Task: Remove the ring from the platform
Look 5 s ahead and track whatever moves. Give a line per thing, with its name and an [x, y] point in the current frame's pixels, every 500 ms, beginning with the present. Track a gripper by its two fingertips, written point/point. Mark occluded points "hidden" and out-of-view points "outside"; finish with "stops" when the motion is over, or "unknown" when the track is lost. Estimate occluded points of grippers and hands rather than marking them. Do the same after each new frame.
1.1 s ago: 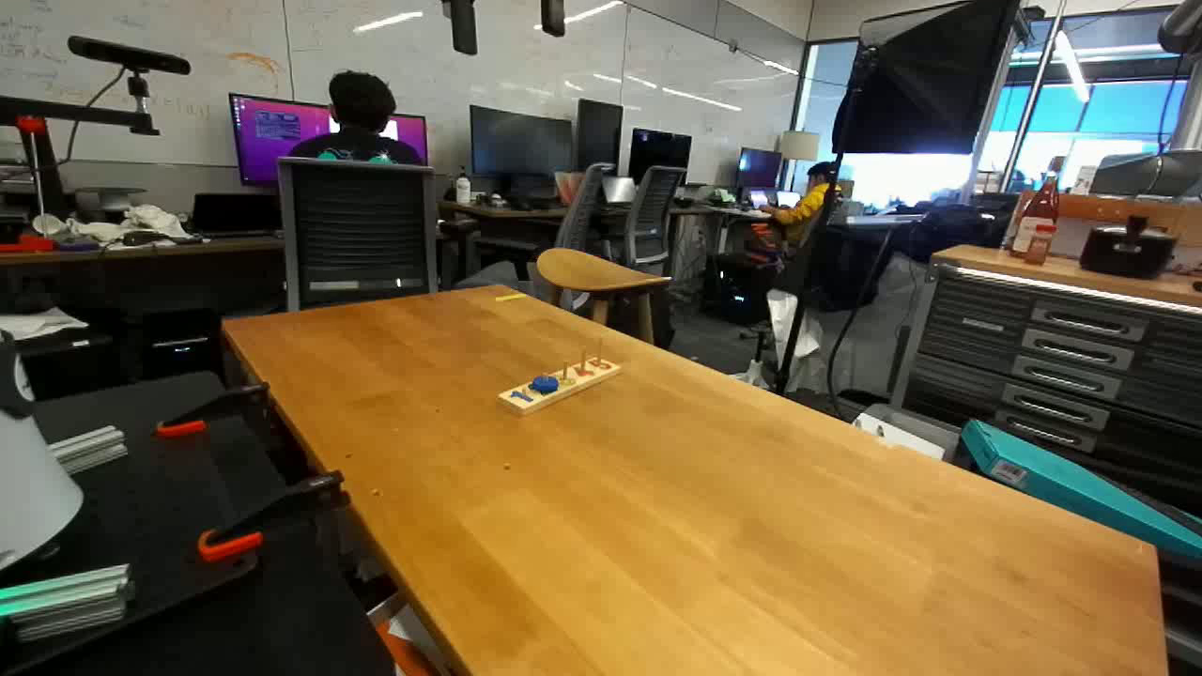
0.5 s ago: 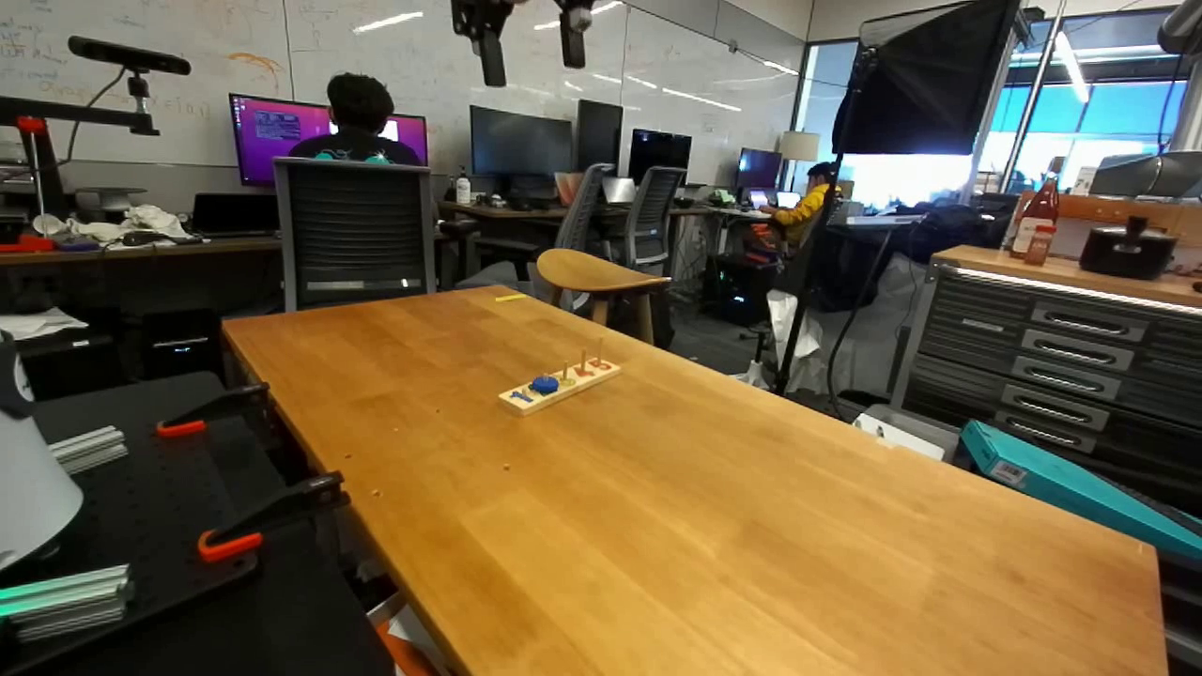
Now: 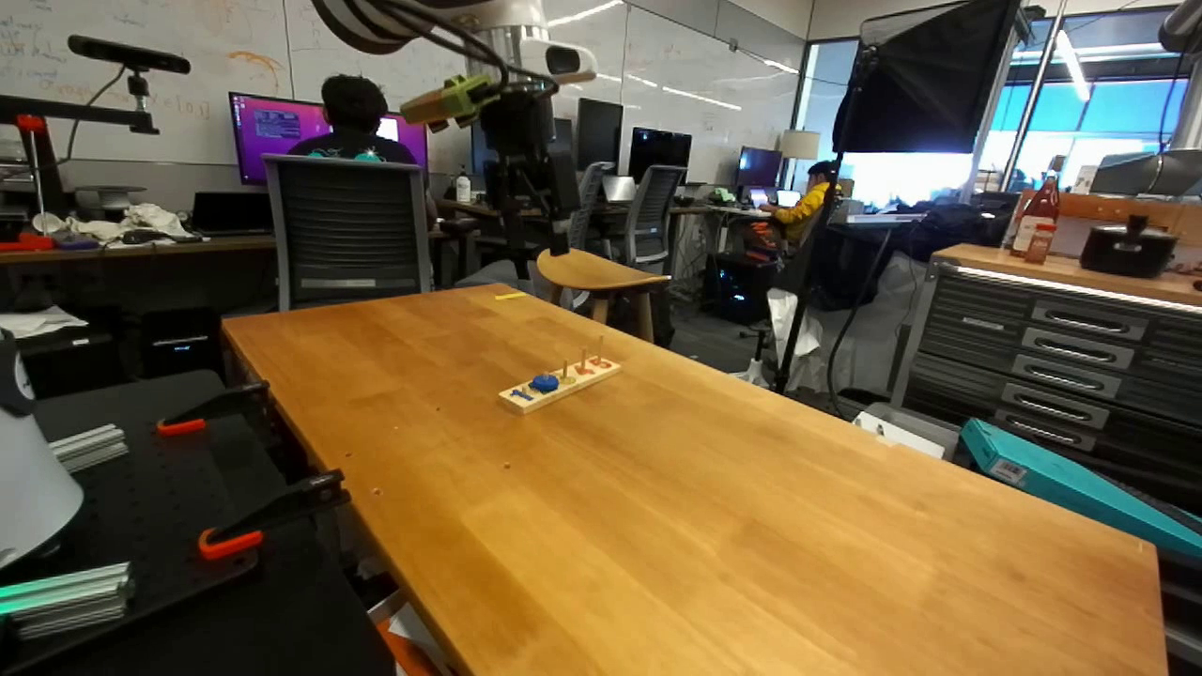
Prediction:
blue ring: [543, 383] [543, 383] [543, 383] [543, 383] [544, 384] [541, 383] [535, 379] [537, 379] [542, 376] [547, 374] [570, 334]
gripper: [560, 255]/[519, 249] [550, 347]/[520, 332] [562, 373]/[532, 358] [560, 385]/[544, 374] [552, 385]/[549, 382] [556, 389]/[543, 379] [559, 393]/[533, 373] [556, 389]/[529, 370] [549, 393]/[532, 382] [548, 391]/[534, 382] [566, 338]/[551, 331]

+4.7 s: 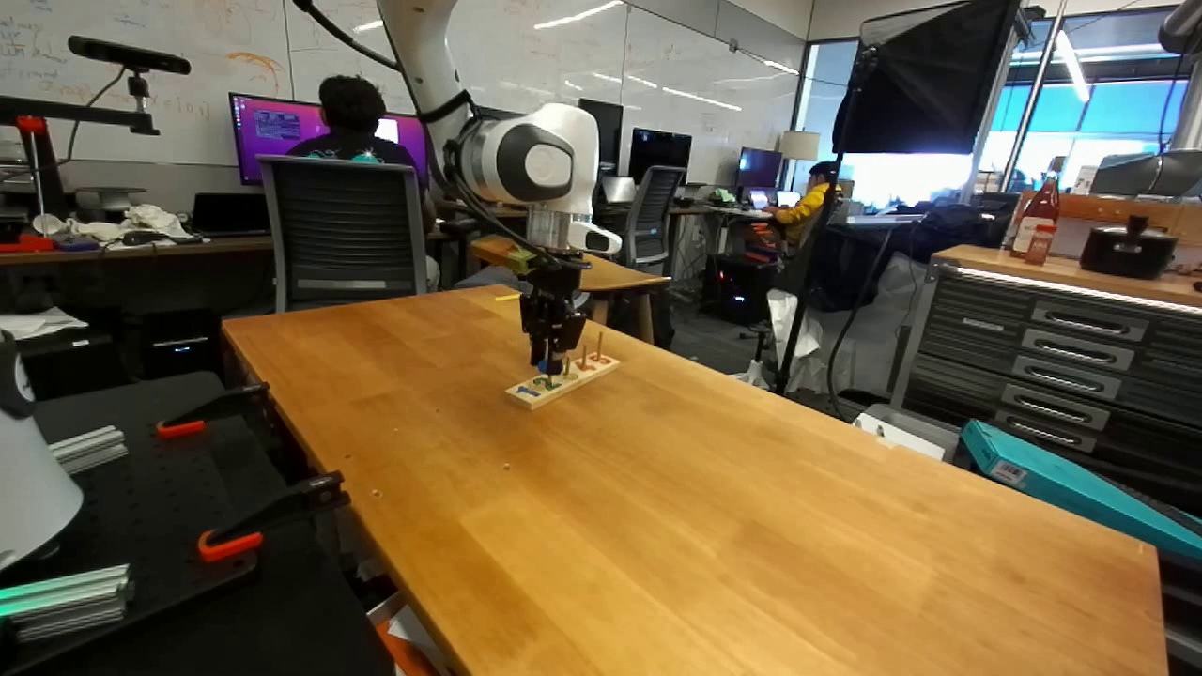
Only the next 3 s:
blue ring: [550, 366] [587, 312] [639, 344] [622, 382] [605, 421] stops
gripper: [553, 375]/[539, 367] [591, 316]/[575, 310] [642, 355]/[625, 349] [622, 420]/[607, 412] [610, 402]/[582, 389] [599, 263]/[559, 257] [581, 157]/[537, 158]

